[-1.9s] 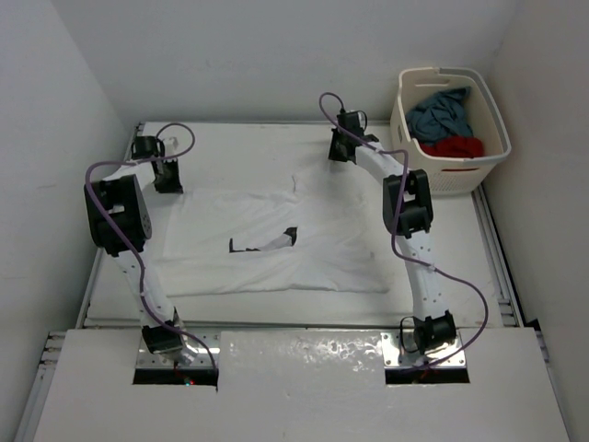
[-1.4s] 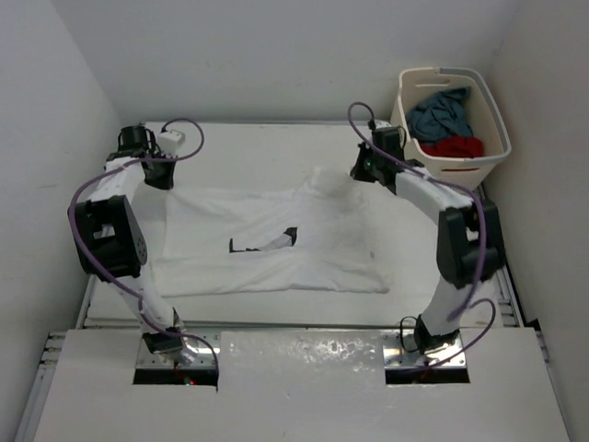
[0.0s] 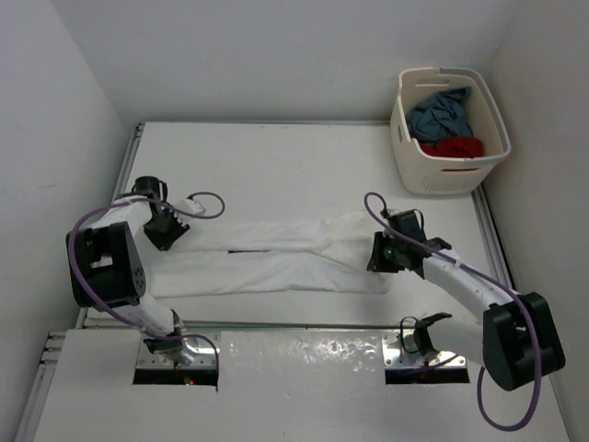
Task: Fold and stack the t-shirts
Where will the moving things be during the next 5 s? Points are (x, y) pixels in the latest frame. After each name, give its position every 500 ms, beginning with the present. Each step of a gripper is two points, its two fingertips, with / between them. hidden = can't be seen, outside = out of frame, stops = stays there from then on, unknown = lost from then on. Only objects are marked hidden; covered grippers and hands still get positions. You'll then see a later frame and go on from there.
robot's left gripper: (165, 242)/(169, 248) (146, 195)/(164, 213) (161, 217)/(181, 227) (160, 219)/(180, 229) (159, 218)/(179, 229) (158, 211)/(179, 222) (295, 219)/(297, 232) (332, 260)/(335, 281) (333, 276)/(334, 280) (332, 275)/(332, 277) (322, 279)/(322, 280)
robot's right gripper: (368, 267)/(373, 267) (363, 239)/(373, 237) (325, 240)/(339, 237) (328, 244)/(330, 244) (328, 267)/(328, 267) (309, 272)/(332, 266) (370, 242)/(378, 242) (372, 252)/(381, 253) (368, 260)/(378, 262) (368, 275)/(371, 276) (371, 289)/(376, 290)

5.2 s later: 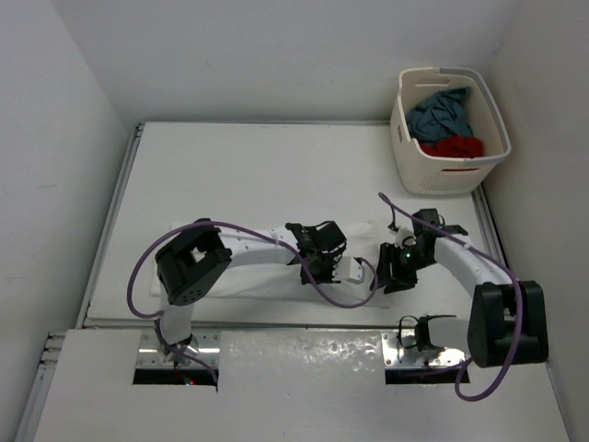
white t-shirt: (274, 262) (278, 259) (278, 258) (277, 240) (276, 224) (276, 224) (274, 225) (277, 205) (277, 203) (277, 203) (278, 212)
robot's left gripper: (318, 280)/(317, 285) (324, 259)/(321, 285) (175, 209)/(198, 219) (132, 224)/(159, 227) (154, 223)/(178, 227) (164, 231)/(184, 236) (166, 232)/(185, 237) (185, 223)/(202, 228) (196, 242)/(214, 247) (218, 248)/(222, 250) (221, 269)/(222, 270)
robot's right gripper: (371, 288)/(383, 291) (374, 250)/(391, 255) (366, 234)/(377, 237) (348, 177)/(348, 177) (329, 137)/(356, 140) (352, 165)/(371, 170) (355, 185)/(363, 189) (324, 129)/(346, 139) (322, 196)/(352, 200) (273, 271)/(293, 271) (294, 284)/(294, 284)

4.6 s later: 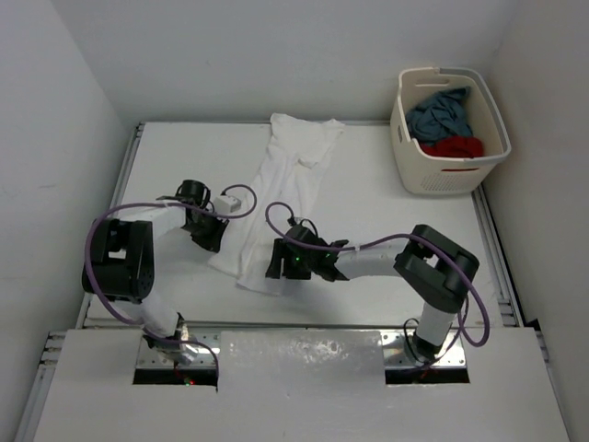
white t-shirt: (277, 203) (278, 215) (278, 221) (278, 221) (278, 222) (278, 223) (277, 227) (278, 218) (280, 203) (280, 191) (280, 188)
robot's left gripper: (219, 250)/(221, 251) (221, 276)/(222, 277) (209, 278)/(216, 292) (225, 254)/(225, 267) (232, 290)/(221, 306) (233, 295)/(232, 297) (233, 305)/(232, 306) (244, 271)/(243, 273) (247, 209)/(247, 211) (249, 190)/(250, 192) (249, 178)/(252, 184)
robot's right gripper: (268, 274)/(286, 275) (299, 286)/(300, 286) (312, 291)/(330, 286) (313, 300)/(331, 295) (296, 302)/(308, 299) (297, 303)/(299, 303) (306, 313)/(306, 313) (300, 285)/(300, 285) (307, 214)/(308, 214) (309, 192)/(310, 192) (307, 174)/(322, 178)

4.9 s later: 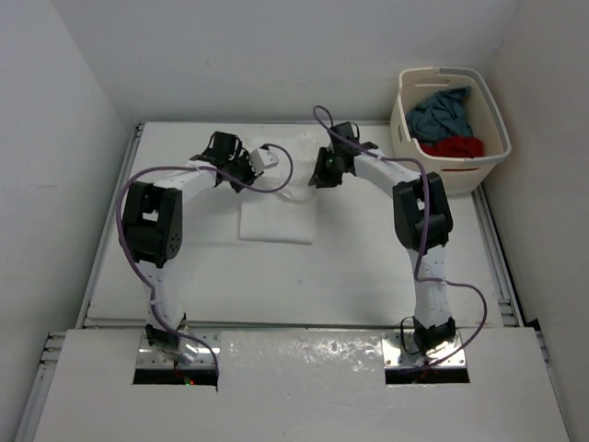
white t-shirt: (280, 188) (280, 188) (280, 188) (278, 186) (278, 185) (278, 185) (279, 198) (280, 228) (277, 232) (277, 223) (281, 217)
robot's left gripper: (251, 180)/(253, 184) (228, 141)/(244, 156) (234, 184)/(242, 200) (246, 221)/(246, 245) (248, 225)/(249, 236) (249, 227)/(249, 229) (243, 236)/(244, 238) (230, 262)/(230, 264) (236, 207)/(237, 209) (244, 188)/(245, 189) (248, 184)/(249, 186)
robot's right gripper: (311, 184)/(317, 186) (319, 173)/(325, 173) (295, 177)/(295, 177) (290, 179)/(295, 180) (309, 197)/(327, 200) (301, 229)/(310, 233) (307, 241)/(307, 241) (310, 275)/(311, 275) (309, 220)/(310, 220) (314, 201)/(314, 201) (314, 194)/(321, 198)

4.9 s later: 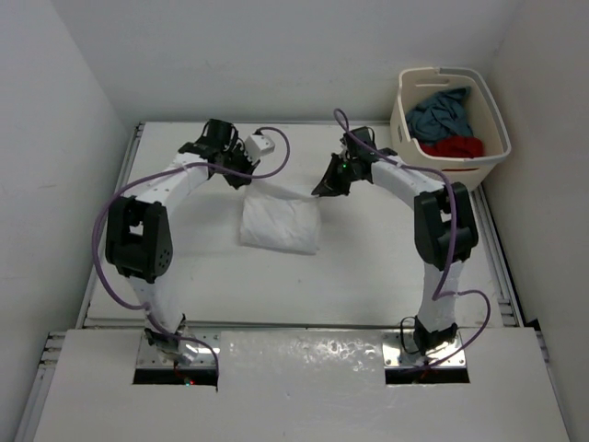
white t-shirt: (281, 217) (280, 217) (280, 216) (282, 214) (283, 213) (283, 213) (284, 214) (284, 214) (284, 214) (267, 203) (232, 181)
robot's left gripper: (248, 180)/(249, 182) (233, 162)/(253, 176) (256, 175)/(263, 178) (250, 194)/(257, 197) (241, 165)/(254, 169) (250, 208)/(259, 211) (242, 220)/(252, 223) (224, 171)/(249, 177) (235, 211)/(261, 212) (261, 215)/(263, 215) (193, 172)/(196, 172)
robot's right gripper: (316, 193)/(316, 194) (317, 172)/(339, 181) (294, 183)/(295, 183) (312, 191)/(313, 191) (333, 157)/(335, 158) (307, 225)/(308, 225) (317, 232)/(318, 232) (339, 193)/(345, 194) (359, 222)/(366, 224) (363, 235)/(369, 236) (366, 223)/(372, 224)

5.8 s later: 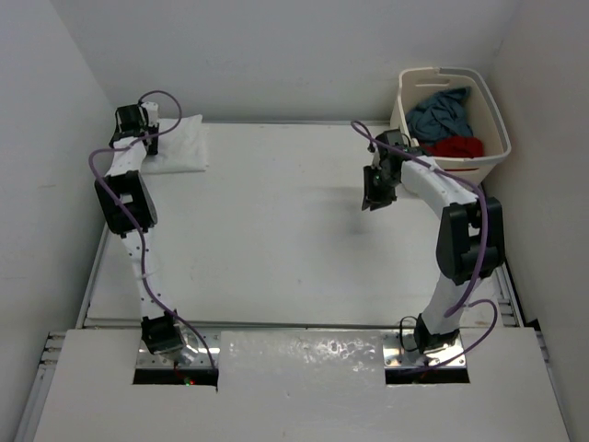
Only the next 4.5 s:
red t-shirt: (452, 148) (452, 148) (452, 148) (452, 148) (453, 145) (455, 138) (467, 121) (438, 154) (411, 186) (411, 188)
robot's left gripper: (146, 148)/(153, 149) (130, 145)/(159, 145) (151, 148)/(181, 148) (178, 145)/(207, 152) (178, 143)/(207, 150) (177, 144)/(206, 151) (175, 147)/(205, 154) (176, 144)/(206, 150) (176, 143)/(206, 149) (177, 150)/(207, 156)
robot's right gripper: (364, 208)/(370, 209) (358, 190)/(371, 191) (411, 102)/(432, 110) (441, 129)/(464, 138) (440, 161)/(455, 161) (455, 146)/(456, 146) (517, 44)/(518, 44) outside (412, 91)/(447, 99) (408, 192)/(440, 194)

